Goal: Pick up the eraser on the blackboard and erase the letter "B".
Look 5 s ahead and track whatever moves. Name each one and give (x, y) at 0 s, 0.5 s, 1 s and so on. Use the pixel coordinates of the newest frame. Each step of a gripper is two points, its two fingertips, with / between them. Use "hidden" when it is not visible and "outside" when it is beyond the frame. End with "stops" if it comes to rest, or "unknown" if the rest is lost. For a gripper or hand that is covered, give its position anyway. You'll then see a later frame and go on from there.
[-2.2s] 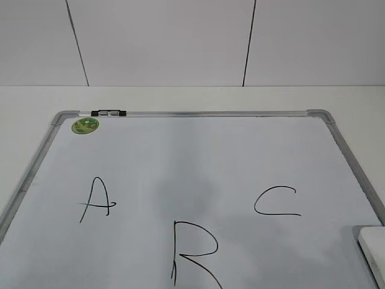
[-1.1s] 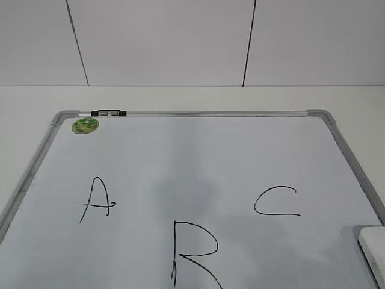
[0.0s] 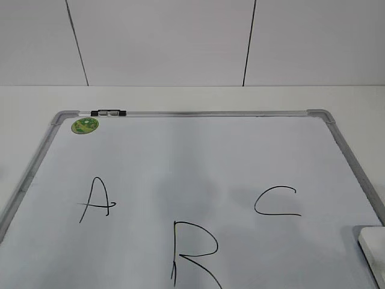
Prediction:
robot's left gripper: outside outside outside/(10, 162) (31, 159)/(45, 160) (41, 161)/(55, 162) (46, 174)/(59, 176) (52, 175)/(56, 175) stops
robot's right gripper: outside outside outside outside outside outside outside outside outside outside (380, 266)/outside

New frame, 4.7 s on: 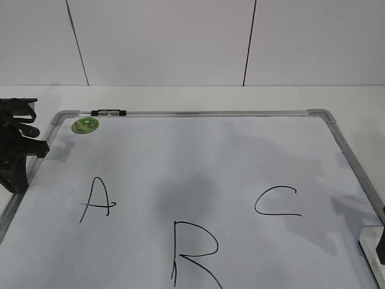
white board eraser: (380, 260) (381, 261) (382, 262) (383, 264) (383, 243) (362, 232) (306, 239) (254, 247) (231, 261) (207, 275) (186, 288)
robot's right gripper: outside (374, 270)/outside (377, 279)/outside (381, 281)/outside (383, 276)/outside (378, 222)/outside (303, 237)/(339, 228) (224, 244)/(258, 230) (212, 248)/(243, 235) (194, 266)/(225, 248) outside/(181, 287)

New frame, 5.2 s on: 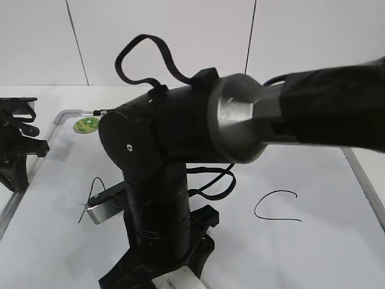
white board eraser: (185, 288) (201, 257) (222, 235) (199, 254) (191, 261) (192, 259) (193, 255) (203, 242) (218, 228) (233, 183) (303, 144)
robot's right gripper: outside/(183, 284) (172, 267)/(204, 247) (198, 231)/(229, 221) (175, 257)/(205, 235) (159, 276)/(190, 251) (194, 222)/(225, 213) (170, 255)/(199, 233) (167, 253)/(198, 235) (192, 220)/(222, 211) (203, 172)/(235, 167) (273, 137)/(307, 135)

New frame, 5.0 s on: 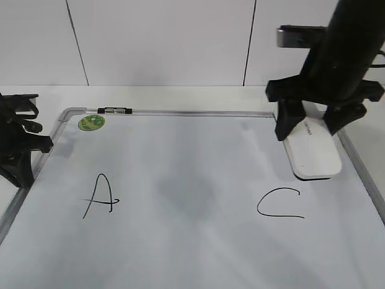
white board eraser: (309, 141) (369, 157) (360, 173) (359, 176) (359, 176) (358, 183) stops
robot's left gripper: (62, 171)/(64, 171) (62, 171)/(64, 171) (62, 171)/(64, 171) (62, 172)/(64, 172) (62, 172)/(64, 172) (62, 172)/(64, 172) (62, 172)/(64, 172) (62, 172)/(64, 172) (62, 172)/(64, 172) (54, 168)/(73, 168) (16, 130)/(35, 132)
robot's right gripper: (279, 136)/(314, 135) (346, 153)/(382, 155) (336, 167)/(368, 170) (336, 171)/(367, 172) (337, 171)/(367, 172) (337, 181)/(368, 181) (337, 182)/(367, 183) (337, 187)/(377, 188) (336, 130)/(374, 132) (358, 82)/outside outside

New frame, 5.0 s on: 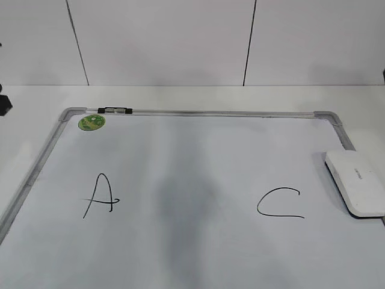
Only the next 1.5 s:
robot's left gripper: (16, 130)/(35, 132) outside outside outside
robot's right gripper: outside (328, 73)/outside outside outside

